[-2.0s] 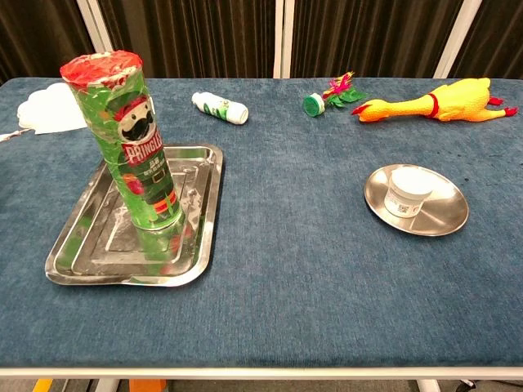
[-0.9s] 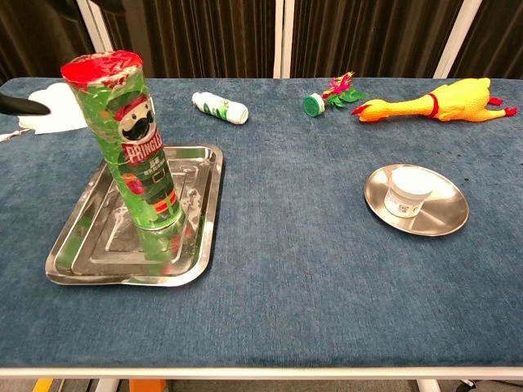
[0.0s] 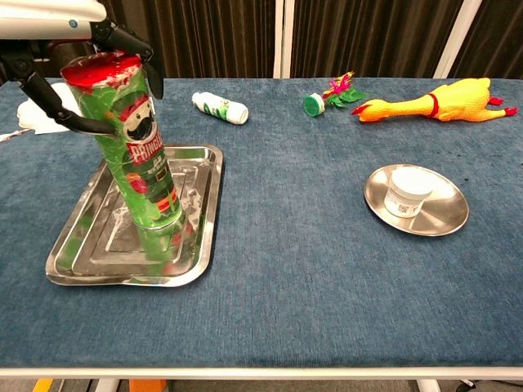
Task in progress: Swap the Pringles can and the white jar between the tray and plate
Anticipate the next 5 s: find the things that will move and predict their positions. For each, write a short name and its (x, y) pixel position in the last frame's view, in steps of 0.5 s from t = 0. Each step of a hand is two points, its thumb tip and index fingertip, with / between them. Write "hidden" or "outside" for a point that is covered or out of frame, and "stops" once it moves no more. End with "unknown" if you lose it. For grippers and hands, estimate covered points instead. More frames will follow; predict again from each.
green Pringles can: (131, 142) (156, 103) (229, 92) (267, 94) (279, 97) (284, 98) stops
left robot hand: (114, 130)/(159, 98) (141, 86)/(183, 54) (220, 73)/(255, 45) (260, 76)/(294, 46) (228, 75)/(270, 32) (131, 64)/(174, 9) outside outside outside outside outside
right robot hand: outside outside outside outside outside outside (512, 194)/(467, 110) (458, 204)/(403, 134) (420, 214)/(380, 176) (412, 212)/(391, 192) (409, 203)/(389, 182)

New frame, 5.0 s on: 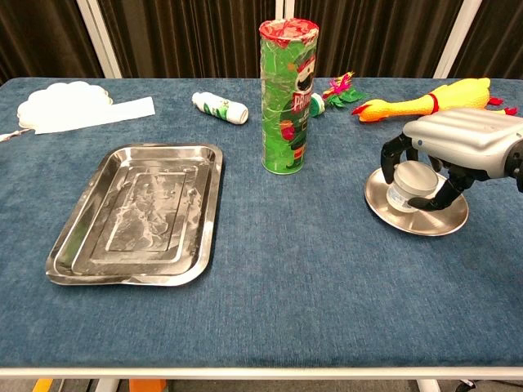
green Pringles can: (286, 98) (286, 98) (286, 98) (286, 98) (286, 98) (286, 98) (286, 98) (298, 82) (404, 72) (434, 116) (433, 123)
small white jar: (412, 186) (362, 163) (293, 211) (278, 220) stops
right robot hand: (409, 203)/(389, 182) (360, 182)/(337, 161) (293, 230)/(268, 212) (290, 227)/(225, 167) (296, 15)/(249, 0) (325, 82)/(274, 0) (291, 93)/(248, 18) (297, 67)/(277, 20) (415, 56)/(391, 10) (444, 105)/(414, 60) (450, 117)/(402, 37)

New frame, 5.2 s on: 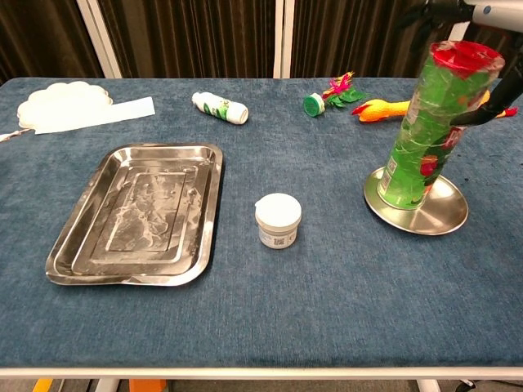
small white jar: (278, 220) (278, 220) (278, 220) (278, 220) (278, 220) (278, 220) (278, 219) (244, 208) (179, 189) (160, 181) (160, 181)
left robot hand: outside outside (65, 182)/(121, 80) (190, 219)/(266, 144) (236, 239)/(305, 193) (258, 238)/(315, 209) (265, 233)/(309, 212) (231, 223)/(272, 200) (167, 203)/(205, 178) (128, 186)/(166, 145) (95, 174)/(139, 109)

